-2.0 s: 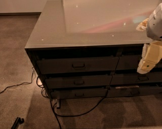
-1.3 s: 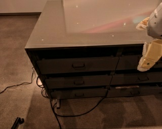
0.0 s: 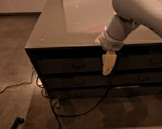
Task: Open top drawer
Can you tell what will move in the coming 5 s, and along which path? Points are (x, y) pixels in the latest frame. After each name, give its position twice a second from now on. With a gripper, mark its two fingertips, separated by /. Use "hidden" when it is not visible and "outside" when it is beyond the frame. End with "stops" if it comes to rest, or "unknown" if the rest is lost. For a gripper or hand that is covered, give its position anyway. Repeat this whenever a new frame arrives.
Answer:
robot gripper: (95, 41)/(105, 75) (87, 42)/(98, 75) (76, 47)/(89, 77) (75, 50)/(88, 78) (74, 53)/(88, 78) (76, 54)/(88, 78) (82, 54)/(91, 78) (85, 55)/(93, 78) (84, 56)/(92, 79) (84, 56)/(91, 77) (85, 56)/(91, 77)

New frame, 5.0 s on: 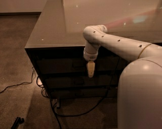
dark gray drawer: (78, 63) (78, 63) (78, 64) (78, 66) (78, 68) (78, 69) (78, 69) (78, 69) (78, 69) (78, 72) (79, 75)
green chip bag: hidden hidden hidden hidden hidden (78, 51) (78, 51) (78, 51) (78, 52) (78, 55) (79, 58)
robot gripper: (85, 56)/(91, 77) (87, 59)/(91, 74) (89, 63)/(91, 70) (89, 64)/(91, 67) (89, 66)/(91, 69) (89, 67)/(91, 71) (89, 66)/(92, 72) (90, 61)/(95, 79) (93, 66)/(96, 83) (95, 73)/(96, 83) (95, 78)/(97, 84)

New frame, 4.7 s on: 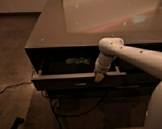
dark gray drawer: (78, 73) (79, 75) (79, 76) (79, 76) (79, 76) (79, 76) (79, 76) (79, 77) (79, 80) (79, 83) (79, 84)
green chip bag: (78, 57) (79, 59) (79, 60) (79, 60) (79, 60) (79, 60) (79, 60) (79, 61) (79, 65) (79, 68) (79, 69)
robot gripper: (95, 76)/(96, 81) (95, 79)/(97, 85) (95, 80)/(97, 86) (95, 79)/(97, 86) (95, 74)/(98, 89) (95, 70)/(100, 94) (94, 73)/(102, 99) (95, 77)/(99, 99) (96, 82)/(99, 99) (96, 87)/(99, 99) (96, 88)/(100, 101)

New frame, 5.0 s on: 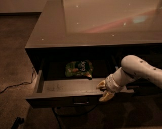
green chip bag: (79, 69) (79, 69) (79, 69) (79, 69) (79, 69) (79, 69) (79, 69) (79, 69) (79, 70) (79, 71) (79, 72)
robot gripper: (96, 88)/(100, 101) (97, 81)/(104, 108) (95, 76)/(105, 107) (94, 73)/(104, 103) (95, 72)/(102, 97) (95, 75)/(100, 92) (96, 78)/(99, 87) (96, 82)/(98, 84) (96, 85)/(97, 88) (95, 88)/(97, 91) (97, 90)/(98, 93)

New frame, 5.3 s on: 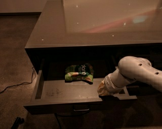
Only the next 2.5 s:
dark gray drawer: (80, 87) (80, 89) (80, 90) stops
green chip bag: (79, 73) (80, 75) (80, 76) stops
robot gripper: (98, 92)/(99, 95) (98, 94)/(99, 97) (98, 96)/(99, 99) (97, 96)/(99, 99) (97, 93)/(99, 100) (96, 90)/(99, 101)

